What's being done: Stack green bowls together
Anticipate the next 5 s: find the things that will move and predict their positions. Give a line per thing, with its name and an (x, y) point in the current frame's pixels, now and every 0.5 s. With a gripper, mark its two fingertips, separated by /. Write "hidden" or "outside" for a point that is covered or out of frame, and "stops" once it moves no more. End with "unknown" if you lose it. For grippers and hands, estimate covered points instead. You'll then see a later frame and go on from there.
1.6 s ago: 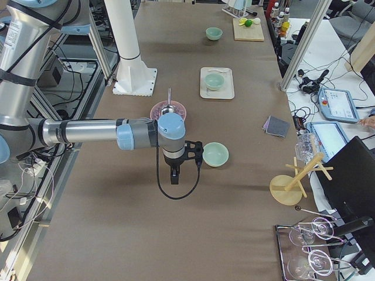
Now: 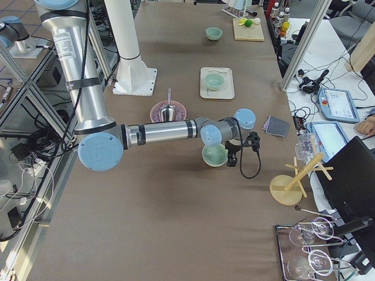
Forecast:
green bowl: (215, 155) (215, 155) (215, 155) (218, 136) (221, 111) (223, 90) (220, 84) (217, 78) (215, 75) (214, 79) (214, 79)
green bowl: (214, 33) (214, 33) (214, 33) (214, 33) (214, 33) (214, 34) (217, 39) (219, 43) (219, 48) (216, 53) (216, 54)
robot's left gripper: (196, 1)/(194, 5) (196, 1)/(194, 5) (197, 1)/(195, 5) (201, 9)/(201, 13) (211, 20)/(211, 24) (214, 27)/(215, 31) (214, 30)/(215, 30) (218, 35)/(218, 35) (213, 44)/(213, 45) (209, 50)/(209, 50) (209, 50)/(209, 50)
robot's right gripper: (227, 150)/(229, 165) (220, 155)/(221, 169) (217, 163)/(217, 169) (220, 154)/(220, 155) (222, 120)/(221, 121) (218, 96)/(217, 96) (211, 81)/(211, 81) (208, 79)/(208, 80) (212, 82)/(212, 83) (212, 82)/(212, 82) (214, 78)/(212, 82)

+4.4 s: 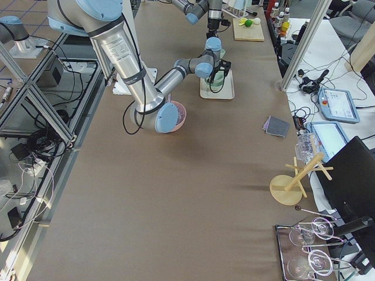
green bowl: (216, 53) (216, 53) (215, 59) (214, 66) (214, 71) (214, 74) stops
robot's left gripper: (209, 49)/(210, 50) (208, 50)/(209, 50) (208, 55)/(208, 55) (207, 63)/(207, 64) (210, 67)/(210, 67) (211, 68)/(212, 69) (212, 57)/(217, 60) (211, 25)/(210, 29) (203, 6)/(200, 11) (198, 2)/(195, 7) (195, 2)/(193, 7)
robot's right gripper: (212, 82)/(212, 83) (212, 80)/(212, 81) (219, 78)/(215, 89) (223, 89)/(219, 103) (222, 93)/(217, 107) (221, 95)/(216, 109) (218, 100)/(214, 115) (213, 126)/(212, 143) (206, 156)/(209, 174) (202, 163)/(205, 181) (197, 167)/(200, 185)

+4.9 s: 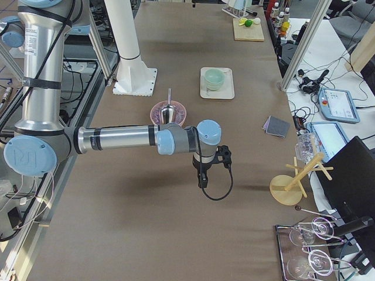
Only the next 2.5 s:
robot's left gripper: (195, 2)/(193, 7) outside/(194, 3) outside/(194, 0) stops

